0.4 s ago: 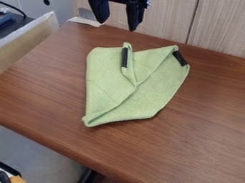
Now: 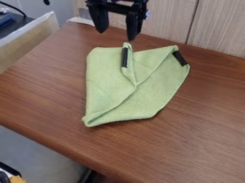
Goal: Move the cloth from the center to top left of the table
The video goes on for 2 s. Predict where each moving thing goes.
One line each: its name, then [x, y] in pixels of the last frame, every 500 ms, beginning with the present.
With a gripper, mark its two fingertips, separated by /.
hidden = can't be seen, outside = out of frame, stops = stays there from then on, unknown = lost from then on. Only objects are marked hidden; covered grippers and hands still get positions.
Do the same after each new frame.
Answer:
green cloth: [130, 82] [130, 82] [130, 82] [131, 75] [119, 60]
black robot gripper: [101, 33]/[131, 41] [95, 60]/[123, 69] [91, 81]/[117, 89] [94, 75]/[119, 81] [85, 62]/[109, 65]

